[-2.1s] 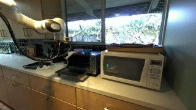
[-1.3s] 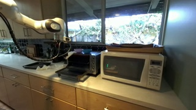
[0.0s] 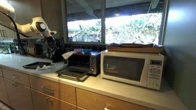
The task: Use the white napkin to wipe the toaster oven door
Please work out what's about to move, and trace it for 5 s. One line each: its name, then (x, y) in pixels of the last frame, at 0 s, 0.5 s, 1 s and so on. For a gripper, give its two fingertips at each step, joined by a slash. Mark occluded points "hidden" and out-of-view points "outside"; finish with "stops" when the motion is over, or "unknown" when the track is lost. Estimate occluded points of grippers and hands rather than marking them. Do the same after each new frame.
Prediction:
white napkin: (68, 55) (68, 55) (68, 55) (68, 55) (69, 55) (69, 55) (68, 55) (57, 56) (48, 56) (57, 57) (61, 59)
gripper: (59, 51)/(55, 51) (63, 55)/(58, 55) (64, 54)/(59, 54) (68, 53)/(63, 53) (69, 54)/(65, 54) (67, 54)/(66, 54) (66, 54)/(66, 54) (52, 52)/(52, 52) (49, 50)/(49, 50) (55, 52)/(55, 52) (59, 53)/(59, 53)

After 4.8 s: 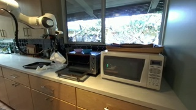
white napkin: (58, 57) (65, 62) (67, 69) (68, 71) (69, 71) (70, 72) (70, 72) (74, 74) (74, 74) (71, 73) (71, 73)
gripper: (57, 52)/(56, 52) (63, 57)/(63, 57) (66, 65)/(66, 65) (67, 67)/(67, 67) (71, 68)/(71, 68) (69, 71)/(69, 71) (71, 72)/(71, 72) (77, 75)/(77, 75) (75, 77)/(75, 77) (71, 75)/(71, 75) (65, 72)/(65, 72)

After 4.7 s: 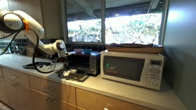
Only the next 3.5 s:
white napkin: (70, 72) (73, 73) (76, 74) (79, 74) (77, 73) (76, 72) (71, 71) (66, 70)
gripper: (68, 73)/(68, 73) (63, 71)/(63, 71) (73, 72)/(73, 72) (81, 74)/(81, 74) (82, 75)/(82, 75) (76, 72)/(76, 72) (70, 68)/(70, 68) (64, 67)/(63, 67)

